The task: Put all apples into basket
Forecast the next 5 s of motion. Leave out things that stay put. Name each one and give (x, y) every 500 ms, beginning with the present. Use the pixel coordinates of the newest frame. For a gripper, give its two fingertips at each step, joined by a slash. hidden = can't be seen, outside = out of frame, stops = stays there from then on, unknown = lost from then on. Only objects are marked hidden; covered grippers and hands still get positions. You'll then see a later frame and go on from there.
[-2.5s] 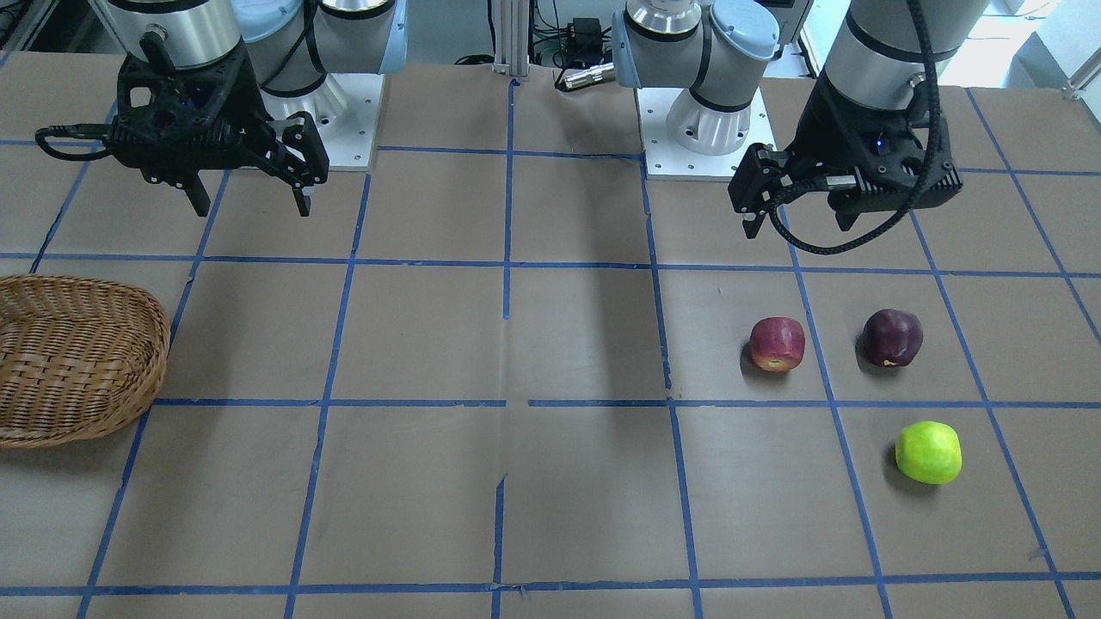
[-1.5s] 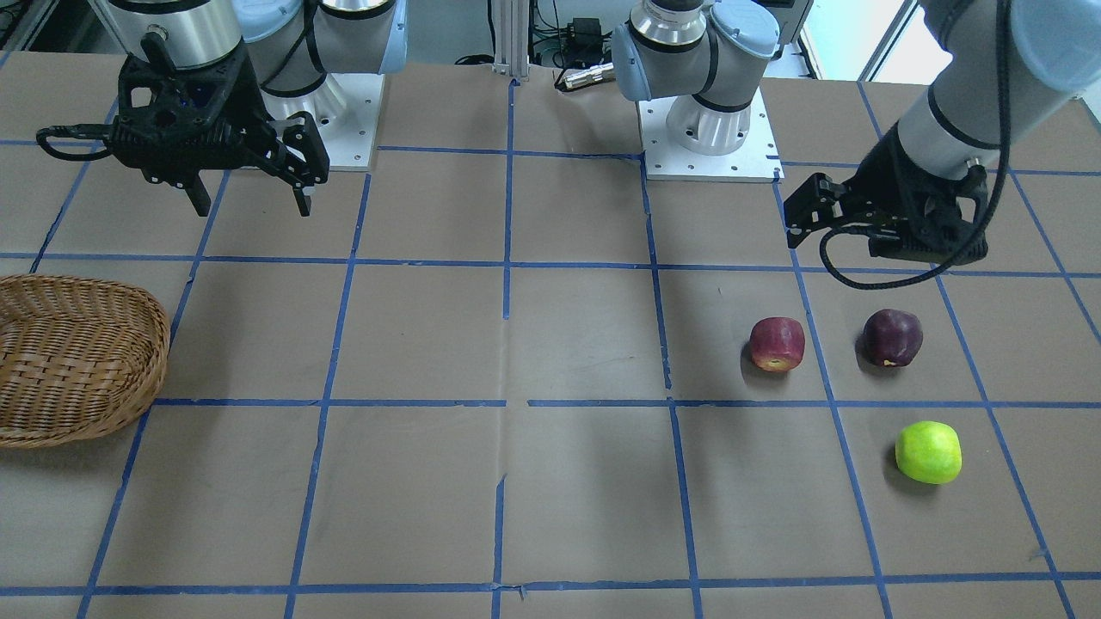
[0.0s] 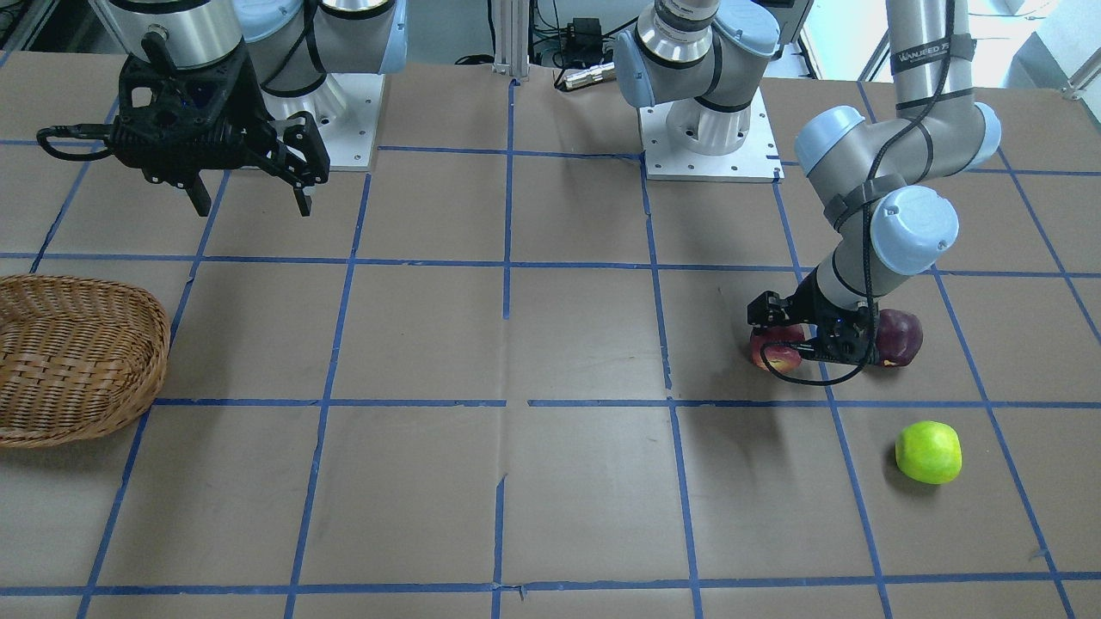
red apple: (776, 344) (786, 349) (722, 357) (643, 375) (563, 395) (497, 405) (486, 391) (482, 396) stops
robot's left gripper: (812, 340)/(754, 333) (805, 351)/(758, 347) (746, 355)/(701, 355) (583, 348)/(533, 350) (531, 376)/(480, 379) (573, 394)/(509, 395) (755, 396)/(688, 396) (931, 354)/(868, 352) (931, 332)/(878, 328) (915, 333)/(865, 329) (910, 337)/(866, 332)

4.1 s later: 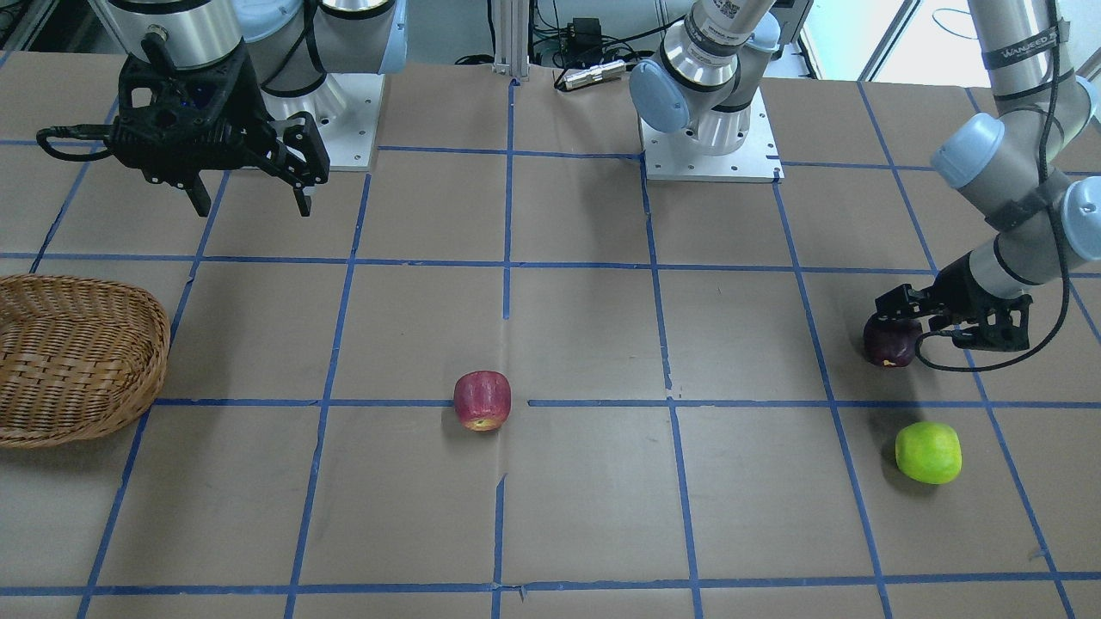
dark purple apple: (891, 339) (883, 344) (875, 348) (794, 370) (719, 387) (692, 389) (680, 391) (669, 393) (659, 395) stops
robot's left gripper: (924, 331)/(872, 327) (913, 335)/(865, 330) (902, 338)/(858, 334) (805, 358)/(757, 356) (738, 371)/(686, 371) (710, 370)/(659, 371) (690, 370)/(639, 371) (681, 377)/(630, 379) stops
robot's right gripper: (304, 211)/(211, 211) (304, 211)/(211, 211) (304, 211)/(211, 211) (304, 211)/(212, 211) (305, 211)/(212, 211) (304, 211)/(212, 211) (304, 211)/(211, 211) (366, 271)/(282, 269) (477, 358)/(405, 355) (500, 389)/(434, 387) (518, 387)/(456, 390)

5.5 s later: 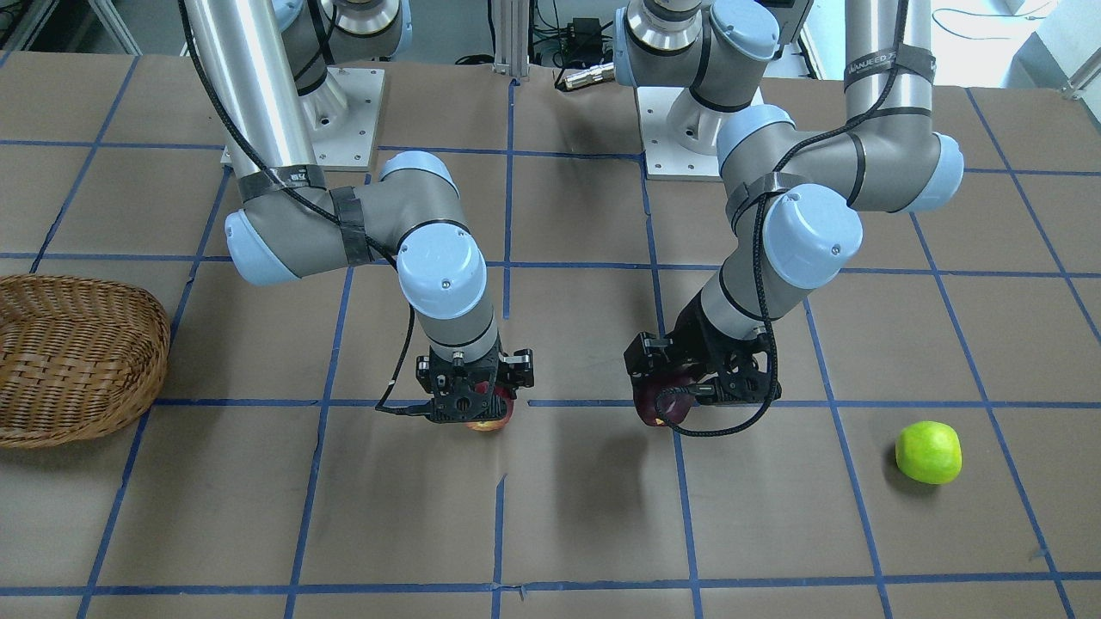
red apple: (487, 404) (354, 400) (138, 383) (27, 379) (15, 389) (3, 398) stops
dark purple apple: (662, 399) (609, 399) (546, 396) (517, 395) (515, 396) (513, 397) (513, 398) (513, 398) (512, 399) (510, 399) (488, 396)
robot's left gripper: (683, 381)/(631, 382) (641, 377)/(589, 379) (552, 375)/(501, 380) (537, 380)/(479, 386) (618, 401)/(551, 408) (868, 398)/(803, 405) (955, 429)/(897, 428) (971, 438)/(910, 434) (962, 445)/(902, 440) (952, 449)/(893, 443) (951, 452)/(894, 446)
robot's right gripper: (511, 388)/(458, 390) (425, 385)/(370, 386) (157, 372)/(93, 370) outside outside (22, 330)/outside (265, 357)/(193, 346) (469, 387)/(403, 369) (534, 400)/(471, 387) (542, 398)/(479, 392) (542, 398)/(483, 397)

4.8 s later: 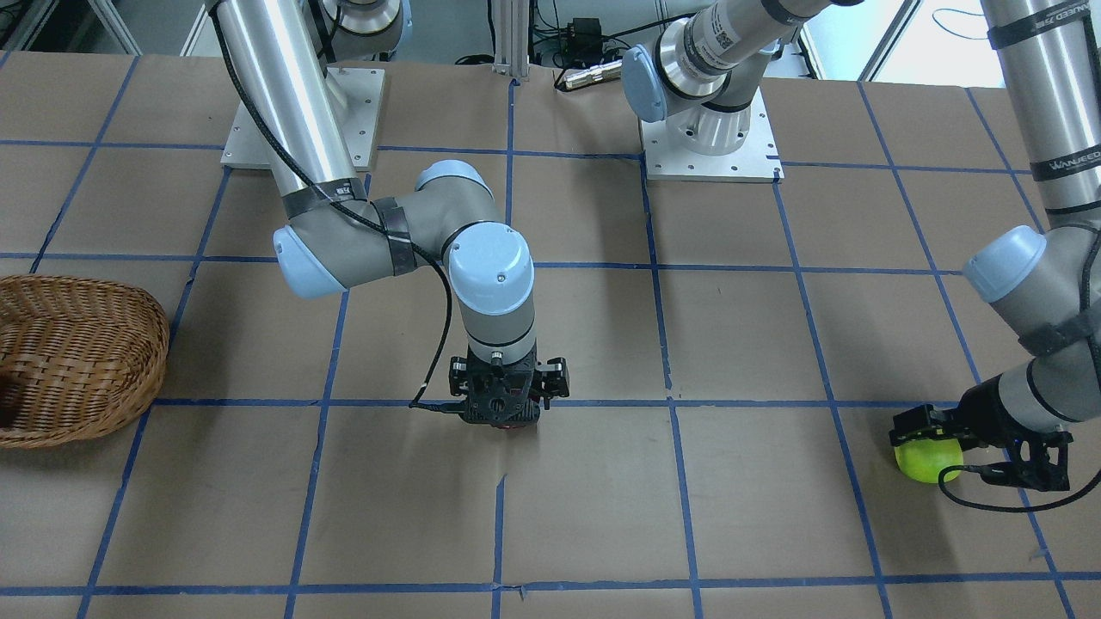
dark purple apple: (509, 399) (457, 391) (382, 380) (227, 375) (117, 381) (30, 386) stops
green apple: (927, 454) (885, 459) (829, 462) (704, 445) (589, 427) (498, 412) stops
robot's left gripper: (949, 451)/(891, 444) (940, 456)/(893, 450) (852, 459)/(803, 449) (674, 438)/(625, 435) (539, 402)/(489, 404) (526, 406)/(465, 409) (612, 394)/(543, 402) (764, 283)/(683, 286) (786, 230)/(703, 231) stops
robot's right gripper: (543, 398)/(481, 396) (535, 392)/(482, 391) (424, 382)/(365, 375) (196, 351)/(133, 352) (60, 353)/outside (59, 359)/outside (105, 337)/(30, 357) (310, 362)/(239, 369) (478, 384)/(413, 383) (521, 402)/(459, 404) (535, 403)/(474, 408)

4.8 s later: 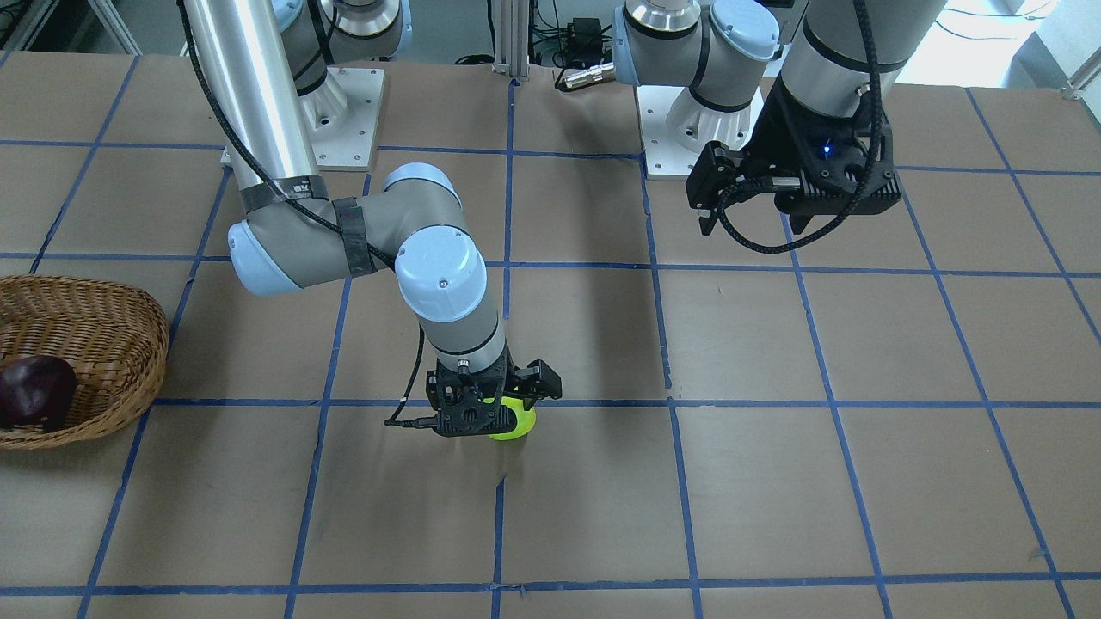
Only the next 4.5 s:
green apple: (506, 411) (506, 406) (506, 402) (494, 396) (312, 382) (131, 368) (84, 359) (104, 354) (109, 353) (115, 353)
robot's left gripper: (788, 230)/(705, 230) (791, 231)/(707, 231) (801, 230)/(716, 232) (809, 228)/(723, 231) stops
robot's right gripper: (530, 405)/(469, 409) (544, 400)/(483, 406) (543, 397)/(486, 403) (532, 389)/(476, 395) (392, 393)/(329, 394) (169, 369)/(94, 370) (103, 347)/(29, 353) (109, 338)/(29, 345) (113, 269)/(30, 268) (217, 208)/(138, 189)

